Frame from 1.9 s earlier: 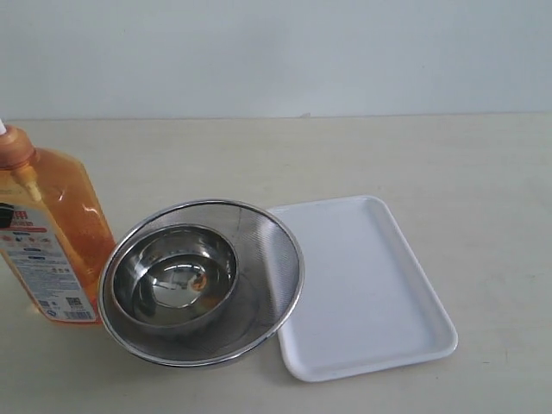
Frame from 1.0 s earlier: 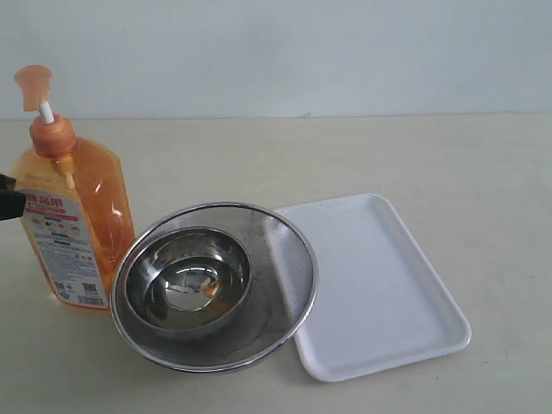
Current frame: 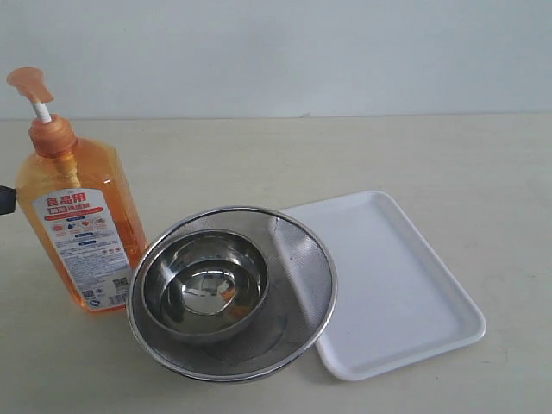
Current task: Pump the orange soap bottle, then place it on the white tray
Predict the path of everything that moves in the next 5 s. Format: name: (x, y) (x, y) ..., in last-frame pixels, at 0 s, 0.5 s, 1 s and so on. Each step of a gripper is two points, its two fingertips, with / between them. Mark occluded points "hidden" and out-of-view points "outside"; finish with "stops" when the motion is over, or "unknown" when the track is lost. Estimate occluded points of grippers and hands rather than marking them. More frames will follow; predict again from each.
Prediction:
orange soap pump bottle: (81, 212) (81, 212) (81, 212) (81, 212) (81, 213) (80, 218) (73, 235) (70, 241) (67, 247) stops
robot's left gripper: (10, 198)/(15, 199) (4, 212)/(9, 208) outside outside (44, 162)/(46, 163) (54, 180)/(55, 180) (48, 183)/(49, 184) (18, 178)/(20, 178) outside outside outside

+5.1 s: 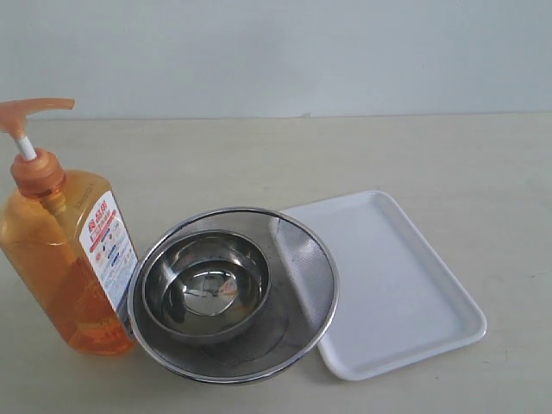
robot's left gripper: outside outside outside outside outside outside outside outside outside/(2, 233) (14, 269)/(18, 270) outside/(51, 277)

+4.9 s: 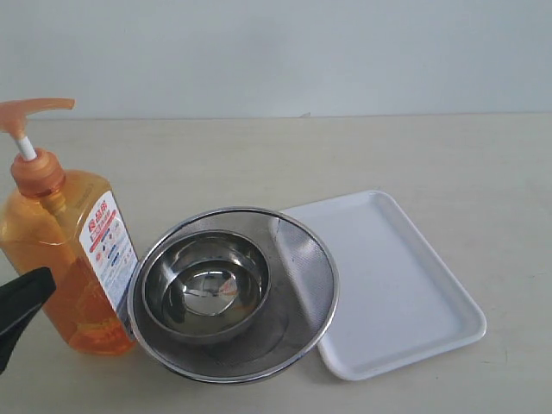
robot's left gripper: outside/(42, 275) outside/(54, 264) outside/(67, 260) (3, 240)/(84, 258) (16, 228)/(96, 243) (32, 223)/(111, 236) (37, 227)/(115, 238) (43, 220)/(120, 230) (45, 219)/(122, 230) (41, 214)/(118, 222) (42, 214)/(116, 221)

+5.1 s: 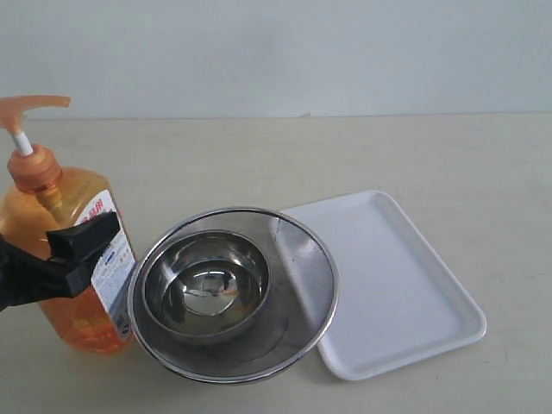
orange soap pump bottle: (65, 246) (66, 245) (58, 259) (53, 270) (49, 276) (44, 282) (47, 284) (47, 284) (50, 280) (53, 275) (56, 265)
robot's left gripper: (46, 213)/(110, 219) (52, 210)/(108, 219) (38, 218)/(95, 229) (21, 224)/(79, 240) (16, 238)/(73, 252) outside/(57, 245) outside/(71, 240) (4, 268)/(80, 277) (12, 290)/(88, 302) (25, 264)/(100, 275) (37, 248)/(93, 262)

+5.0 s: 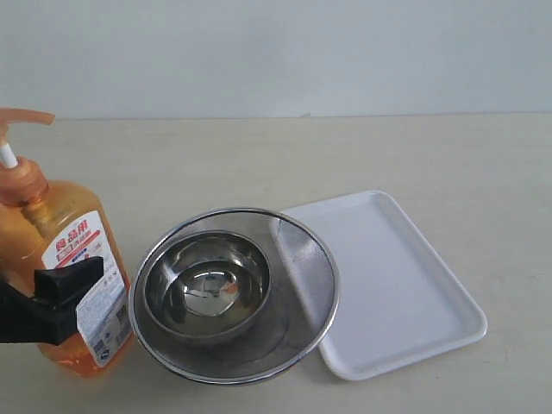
orange soap pump bottle: (56, 265) (57, 255) (52, 251) (47, 248) (60, 250) (70, 252) stops
robot's left gripper: (38, 247)/(93, 262) (43, 237)/(98, 258) (20, 208)/(79, 235) (23, 220)/(77, 258) (37, 215)/(84, 265) (57, 223)/(102, 265) stops
robot's right gripper: outside outside outside outside outside outside outside outside (329, 100)/(329, 100) (148, 178)/(148, 177) (147, 173)/(147, 173)

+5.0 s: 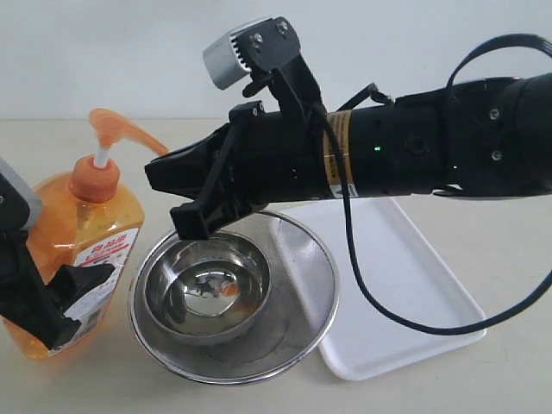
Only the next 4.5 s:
robot's right gripper: (147, 173)/(147, 173) (174, 154)/(174, 153) (185, 89)/(185, 89) (159, 111)/(159, 111) (151, 140)/(151, 140) (178, 143)/(179, 143) (135, 44)/(135, 44) (100, 97)/(100, 97) (110, 123)/(110, 123) (76, 143)/(77, 142)

